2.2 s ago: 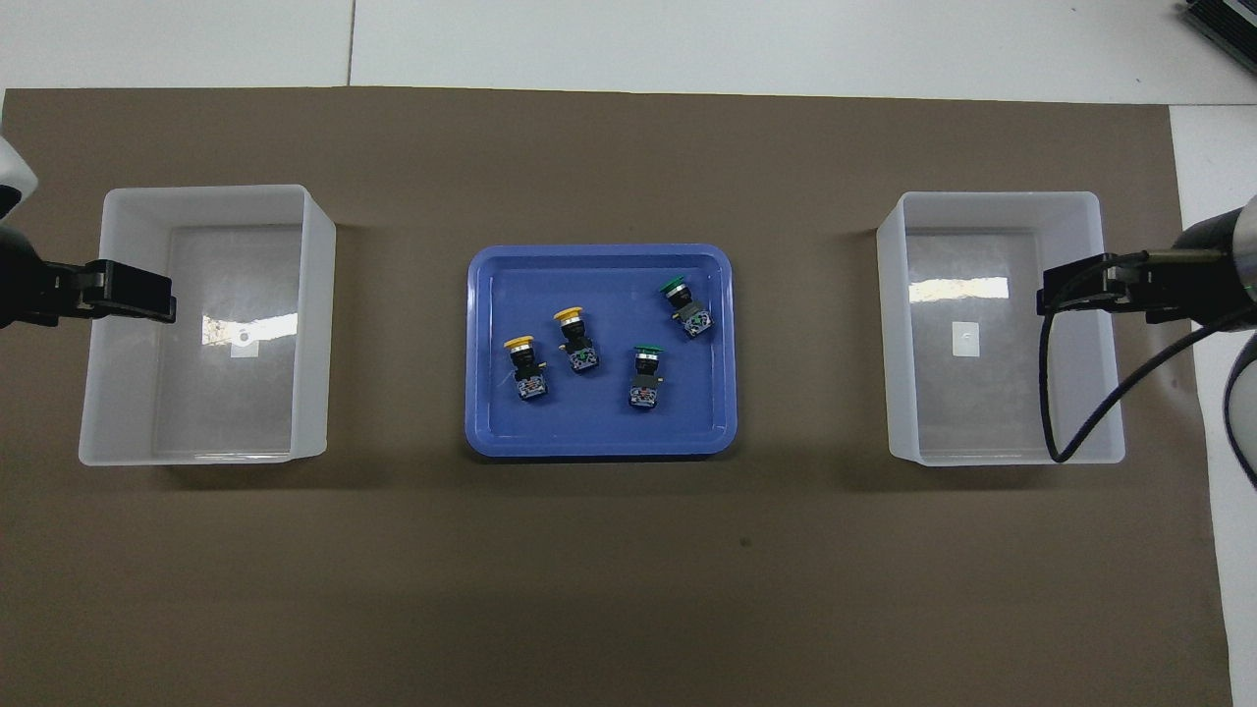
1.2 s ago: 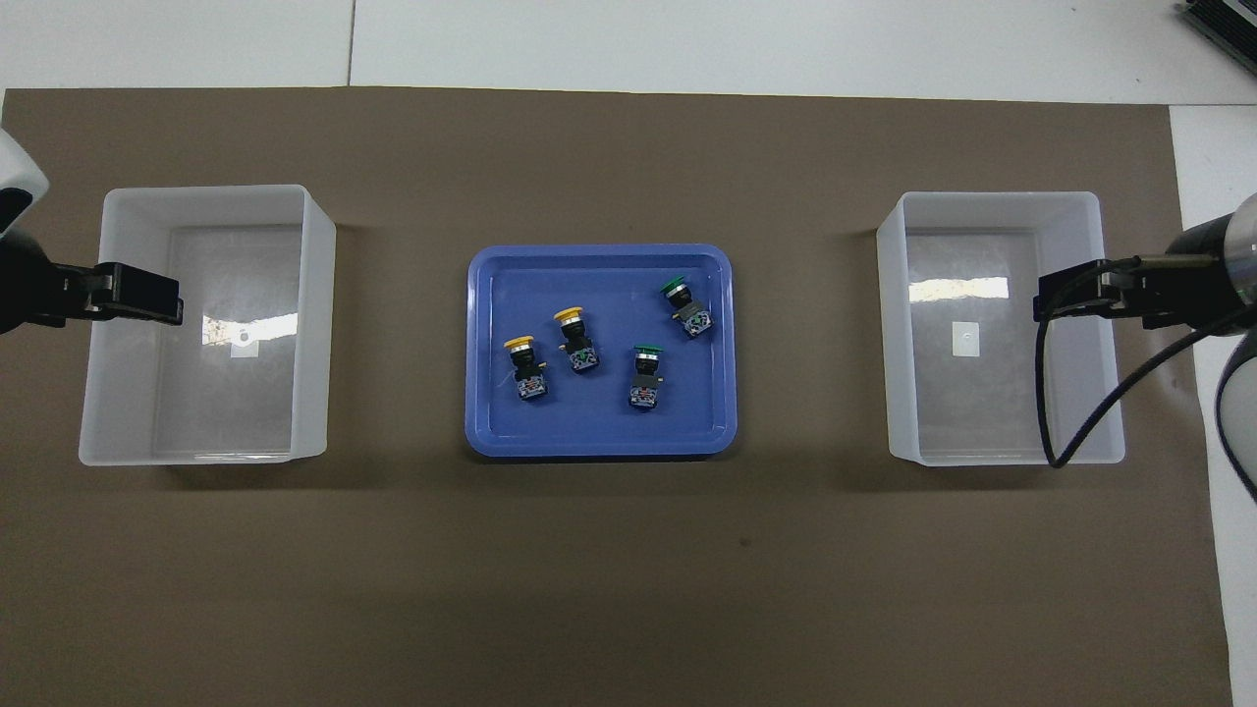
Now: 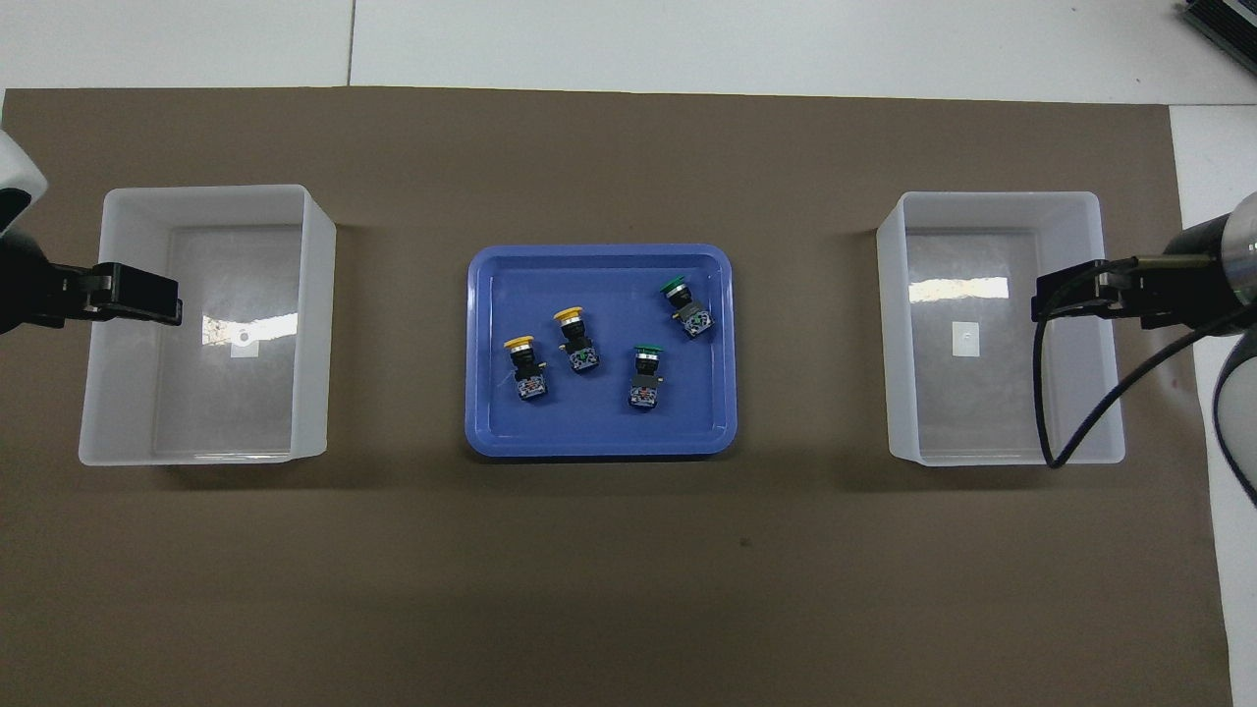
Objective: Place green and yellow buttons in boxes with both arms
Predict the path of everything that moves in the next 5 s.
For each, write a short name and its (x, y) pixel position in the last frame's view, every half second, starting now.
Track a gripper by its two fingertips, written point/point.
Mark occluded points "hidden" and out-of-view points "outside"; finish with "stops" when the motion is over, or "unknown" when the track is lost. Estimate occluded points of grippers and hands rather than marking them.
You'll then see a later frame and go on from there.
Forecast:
robot's left gripper: (169, 311)/(58, 314) (169, 312)/(57, 315) (176, 315)/(66, 319) (270, 319)/(169, 325) (389, 313)/(302, 324) (432, 308)/(352, 319) (444, 312)/(366, 323) (489, 330)/(415, 338) (529, 331)/(459, 343) (548, 338)/(481, 352) (546, 349)/(486, 361)

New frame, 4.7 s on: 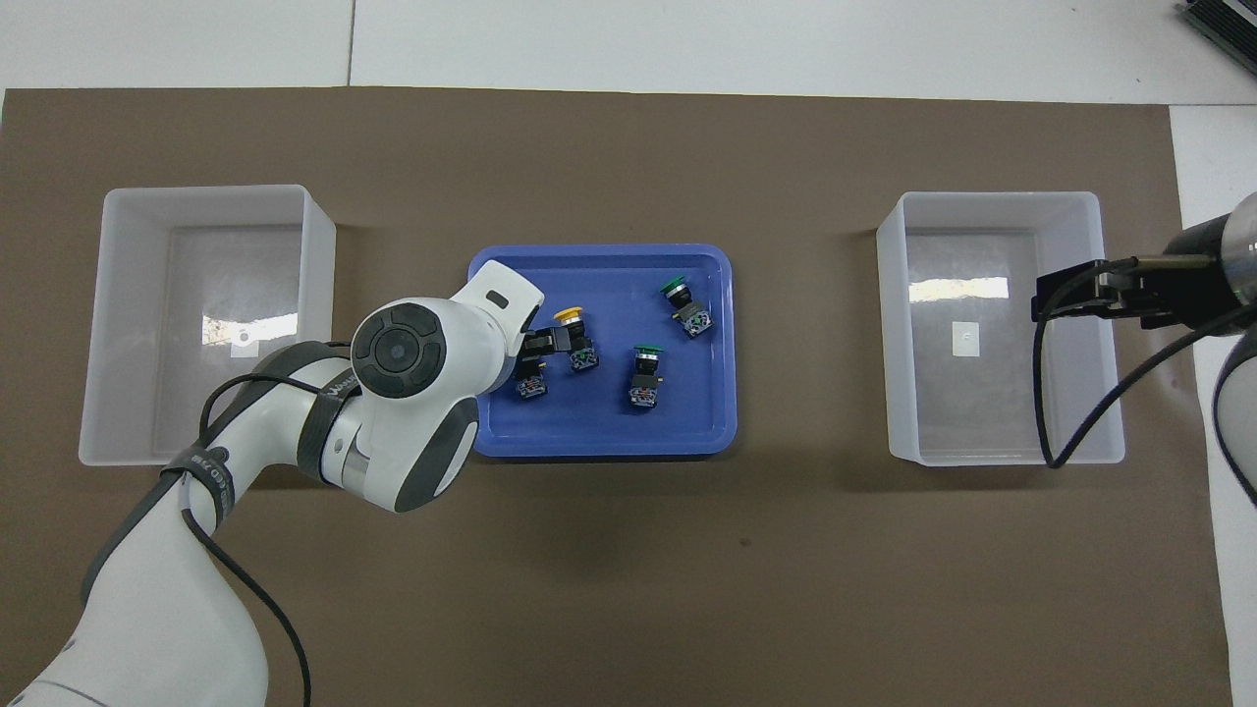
yellow push button: (524, 367) (524, 367) (529, 368) (534, 369) (537, 368) (537, 347) (483, 303) (368, 274) (253, 269) (221, 300) (242, 316)
robot's left gripper: (548, 341)/(481, 354) (549, 354)/(492, 364) (554, 358)/(501, 367) (549, 364)/(519, 369) (549, 365)/(520, 369) (551, 345)/(520, 350) (509, 299)/(477, 306) (382, 272)/(347, 276) (264, 272)/(229, 270) (236, 302)/(203, 299) (258, 316)/(227, 313)

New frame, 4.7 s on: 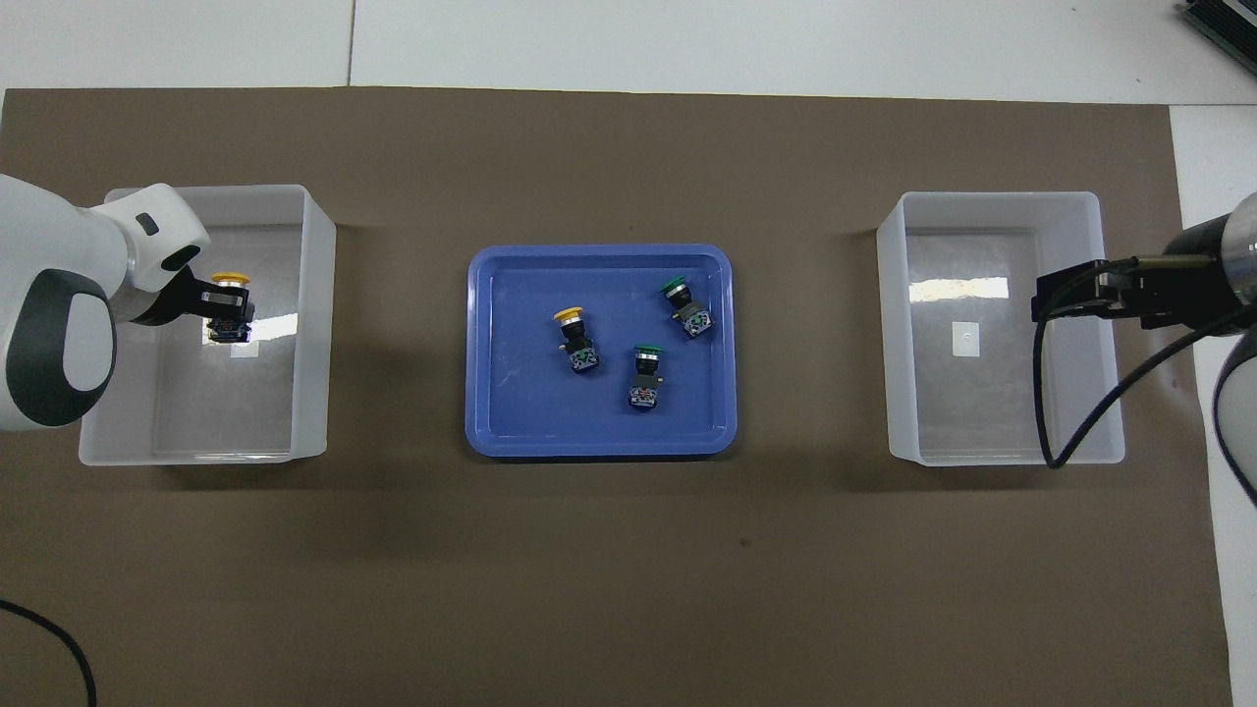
yellow push button: (230, 308) (249, 321) (269, 334) (269, 334) (269, 334) (269, 334) hidden hidden (269, 334) stops
green push button: (644, 377) (644, 377) (644, 377) (644, 377) (644, 377) (644, 377) (644, 377) (650, 371) (661, 361) (670, 359) (674, 357)
robot's left gripper: (244, 310)/(212, 307) (267, 324)/(236, 320) (279, 330)/(229, 324) (244, 282)/(189, 275) (297, 252)/(245, 249) (410, 277)/(362, 281) (486, 307)/(445, 316) (543, 317)/(505, 331) (574, 319)/(540, 336) (596, 324)/(563, 342) (593, 326)/(566, 340)
robot's right gripper: (1144, 317)/(1040, 311) (1144, 317)/(1040, 311) (1139, 317)/(1037, 312) (992, 297)/(898, 307) (824, 267)/(744, 294) (765, 256)/(698, 293) (730, 290)/(672, 330) (709, 303)/(655, 343) (707, 294)/(652, 333) (712, 286)/(657, 325) (704, 285)/(655, 319)

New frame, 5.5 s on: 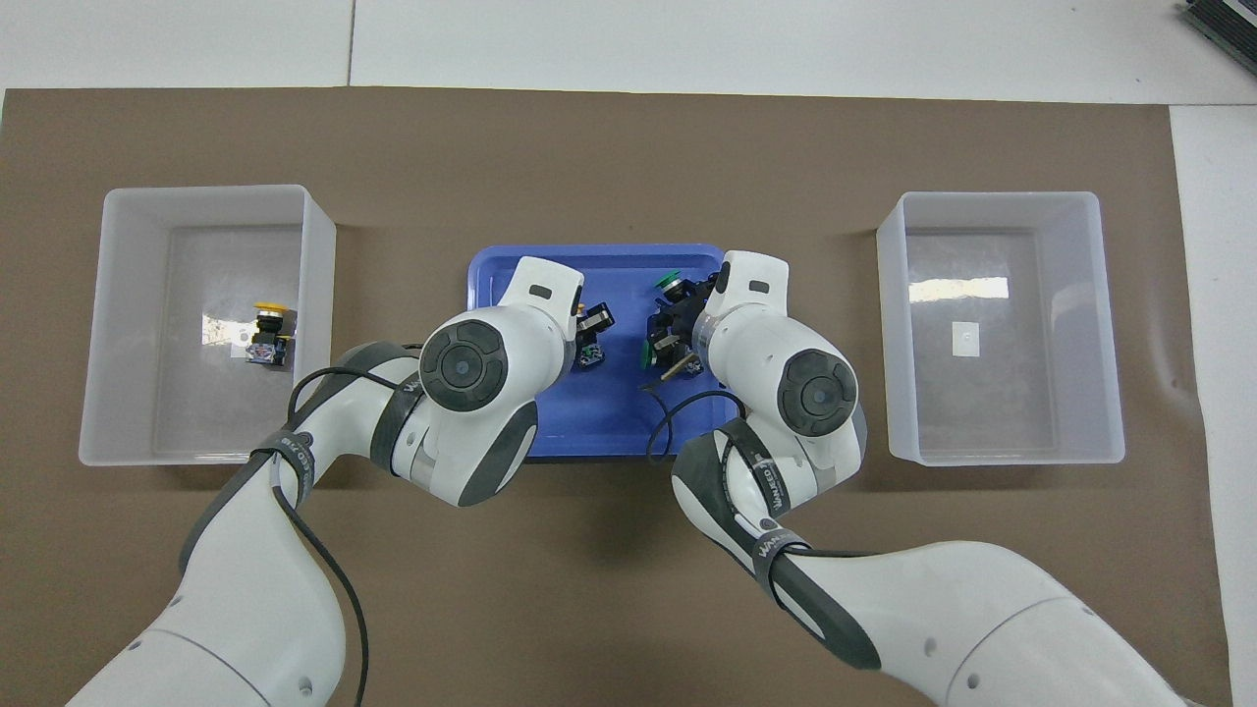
yellow push button: (583, 336) (548, 301) (442, 268) (310, 266) (205, 274) (181, 296) (193, 320) (209, 339) stops
green push button: (683, 302) (740, 254) (848, 243) (946, 263) (968, 276) (960, 274) (952, 272) (943, 275) hidden (943, 275) (943, 275)
robot's left gripper: (589, 324)/(564, 338) (553, 290)/(527, 305) (454, 251)/(424, 264) (321, 259)/(286, 264) (207, 268)/(172, 267) (191, 294)/(157, 292) (209, 321)/(177, 319) (206, 330)/(168, 328) (170, 297)/(116, 293) (133, 283)/(70, 275) (132, 284)/(65, 275)
robot's right gripper: (686, 286)/(663, 303) (746, 239)/(719, 254) (859, 226)/(828, 232) (967, 251)/(936, 252) (980, 277)/(950, 278) (962, 270)/(934, 270) (992, 246)/(934, 248) (1023, 229)/(942, 236) (921, 226)/(838, 250) (756, 287)/(687, 328) (714, 292)/(668, 350)

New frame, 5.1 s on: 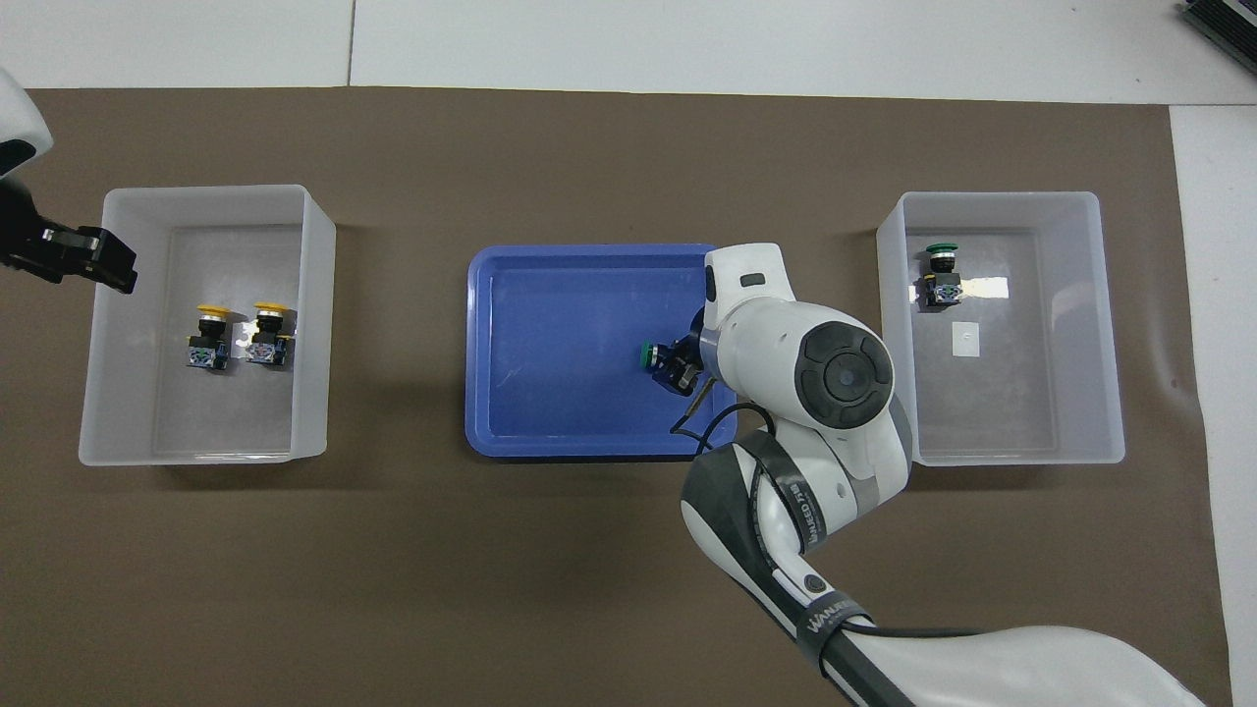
green push button: (674, 357) (674, 357) (674, 357) (674, 359) (704, 349) (814, 329) (959, 318) (1032, 316) (1051, 285) (1020, 270) (983, 264)
robot's left gripper: (123, 281)/(55, 272) (119, 291)/(41, 281) (146, 319)/(44, 309) (160, 301)/(56, 293) (168, 279)/(64, 270) (168, 278)/(64, 269) (166, 278)/(62, 270) (163, 278)/(58, 270) (152, 265)/(47, 259) (169, 252)/(74, 255) (178, 253)/(83, 255)
robot's right gripper: (713, 293)/(668, 353) (698, 317)/(662, 378) (690, 335)/(658, 394) (676, 339)/(657, 372) (695, 340)/(676, 364) (831, 309)/(806, 329) (972, 306)/(942, 320) (1044, 314)/(1011, 322) (1071, 288)/(1039, 289) (1018, 260)/(989, 257) (1002, 263)/(967, 259)

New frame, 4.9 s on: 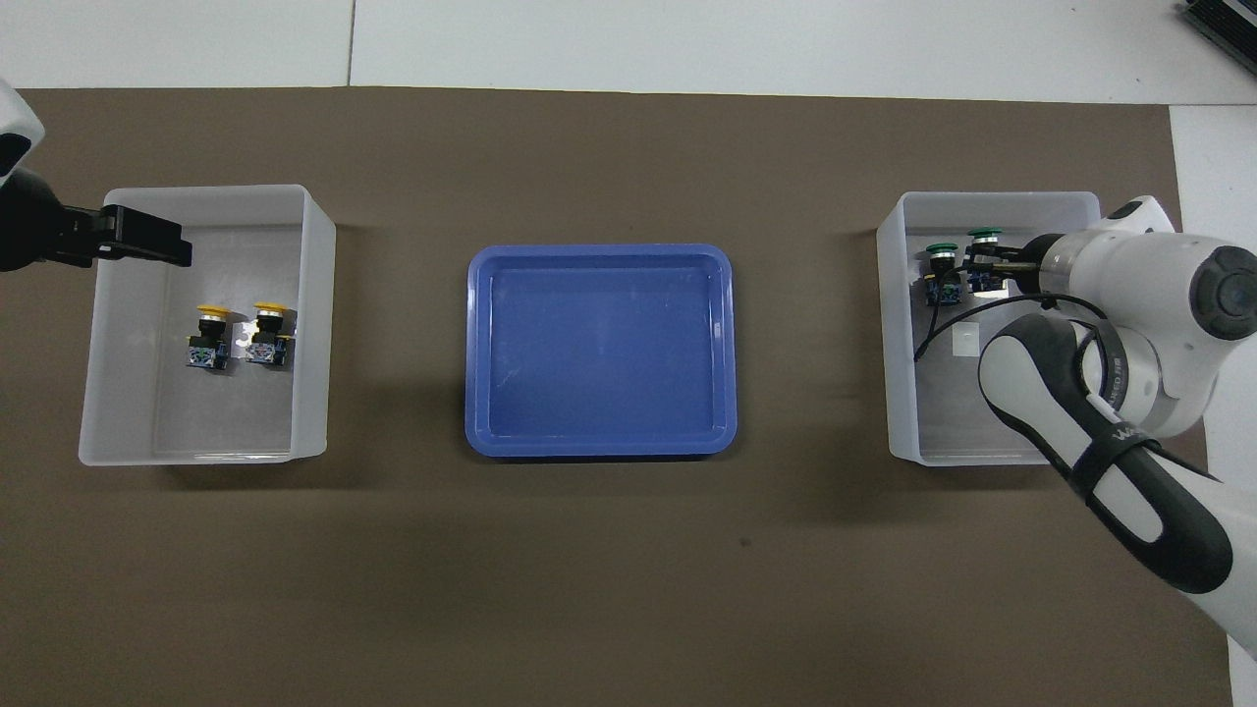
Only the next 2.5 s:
robot's right gripper: (998, 261)/(970, 257) (1030, 266)/(965, 257) (1108, 289)/(1027, 278) (1183, 303)/(1084, 294) (1139, 301)/(1036, 297) (1110, 303)/(1008, 303)

